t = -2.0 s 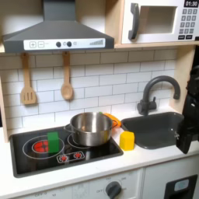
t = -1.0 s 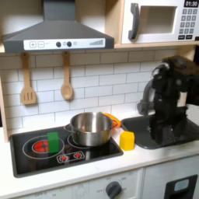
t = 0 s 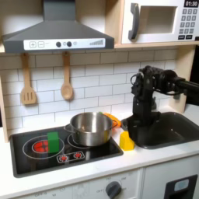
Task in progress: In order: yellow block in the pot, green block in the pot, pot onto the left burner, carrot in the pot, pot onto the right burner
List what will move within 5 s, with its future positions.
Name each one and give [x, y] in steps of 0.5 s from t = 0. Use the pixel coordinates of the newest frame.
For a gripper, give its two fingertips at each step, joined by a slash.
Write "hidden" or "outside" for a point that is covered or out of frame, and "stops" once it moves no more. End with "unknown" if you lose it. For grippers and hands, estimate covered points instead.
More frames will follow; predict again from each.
yellow block: [127, 141] [127, 141] [127, 141] [127, 141] [128, 141] [128, 141] [128, 141] [128, 141] [129, 139] [130, 136] [132, 134]
black robot gripper: [135, 142]/[151, 133] [130, 145]/[144, 136] [126, 147]/[141, 137] [124, 148]/[140, 138] [125, 149]/[142, 140] [123, 150]/[139, 142] [121, 151]/[139, 144] [120, 152]/[138, 147] [122, 150]/[139, 145] [125, 147]/[140, 142] [128, 144]/[141, 139]

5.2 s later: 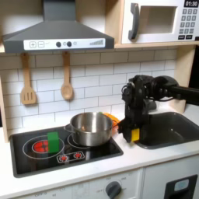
yellow block: [133, 133] [127, 119] [117, 109] [99, 109] [95, 116] [95, 124] [96, 131] stops
black robot gripper: [129, 142]/[141, 138] [122, 129]/[136, 125] [112, 119]/[126, 115] [95, 119]/[108, 115] [91, 126]/[104, 122] [90, 132]/[104, 128] [89, 133]/[105, 128] [93, 130]/[109, 124] [94, 120]/[111, 114] [83, 131]/[102, 124] [70, 137]/[90, 131]

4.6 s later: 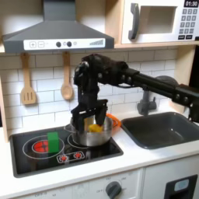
black robot gripper: [81, 133]/[100, 126] [69, 138]/[89, 131] [63, 140]/[84, 134] [59, 143]/[79, 136] [59, 143]/[79, 136] [52, 151]/[74, 146] [48, 150]/[70, 145] [45, 145]/[67, 141] [44, 146]/[66, 142] stops

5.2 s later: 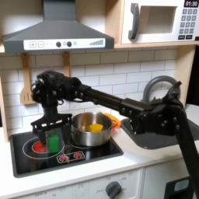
green block: [53, 142] [53, 142] [53, 142] [53, 143] [53, 143] [52, 142] [53, 132] [61, 123] [71, 118] [77, 115] [82, 121]
black robot gripper: [44, 146]/[66, 143] [42, 148]/[65, 144] [41, 149]/[63, 144] [42, 153]/[63, 148] [46, 154]/[61, 149] [45, 152]/[60, 147] [46, 141]/[62, 137] [54, 132]/[69, 128] [64, 127]/[79, 123] [70, 123]/[85, 120] [76, 130]/[90, 126]

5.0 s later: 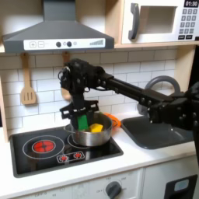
green block: [82, 121] [83, 121] [83, 121] [84, 121] [84, 121] [86, 121] [84, 130] [84, 134] stops
black robot gripper: [76, 130]/[90, 126] [76, 130]/[91, 126] [77, 130]/[91, 126] [77, 130]/[92, 126] [78, 130]/[92, 126] [78, 129]/[93, 126] [77, 130]/[97, 126] [77, 129]/[99, 124] [82, 122]/[101, 116] [81, 138]/[98, 131] [79, 143]/[96, 135]

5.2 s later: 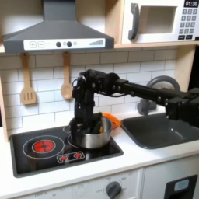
yellow block: [96, 134] [96, 134] [96, 134] [96, 134] [98, 135] [103, 138] [103, 139] [92, 138] [76, 138] [60, 139] [55, 140]
green block: [84, 135] [84, 135] [84, 135] [84, 135] [87, 135] [93, 136] [93, 135] [82, 134] [66, 135] [49, 136] [44, 137]
steel pot: [91, 131] [91, 131] [91, 131] [91, 131] [93, 132] [100, 135] [101, 136] [91, 134] [75, 135] [59, 137] [53, 137]
black robot gripper: [78, 145]/[95, 136] [75, 148]/[92, 138] [73, 148]/[91, 138] [75, 149]/[92, 139] [79, 149]/[92, 141] [84, 148]/[89, 143] [83, 146]/[87, 141] [72, 144]/[76, 140] [55, 145]/[60, 141] [39, 148]/[43, 143] [34, 148]/[38, 144]

